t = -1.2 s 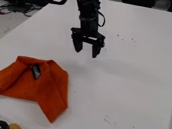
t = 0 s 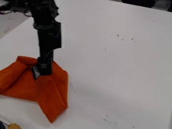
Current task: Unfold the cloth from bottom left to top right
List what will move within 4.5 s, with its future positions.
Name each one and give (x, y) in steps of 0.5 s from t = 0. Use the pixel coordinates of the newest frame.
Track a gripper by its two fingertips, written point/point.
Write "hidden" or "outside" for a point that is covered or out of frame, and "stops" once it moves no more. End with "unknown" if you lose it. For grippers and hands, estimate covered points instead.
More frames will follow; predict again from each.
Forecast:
orange cloth with black patches: (35, 84) (35, 84) (38, 82) (45, 76) (51, 70) (59, 67) (61, 66) stops
black robot gripper: (46, 65)/(45, 75) (38, 76)/(35, 86) (37, 80)/(36, 89) (48, 73)/(50, 81) (60, 65)/(65, 73) (61, 60)/(74, 66) (61, 59)/(76, 64) (59, 58)/(74, 63) (60, 48)/(74, 55) (79, 47)/(93, 56)

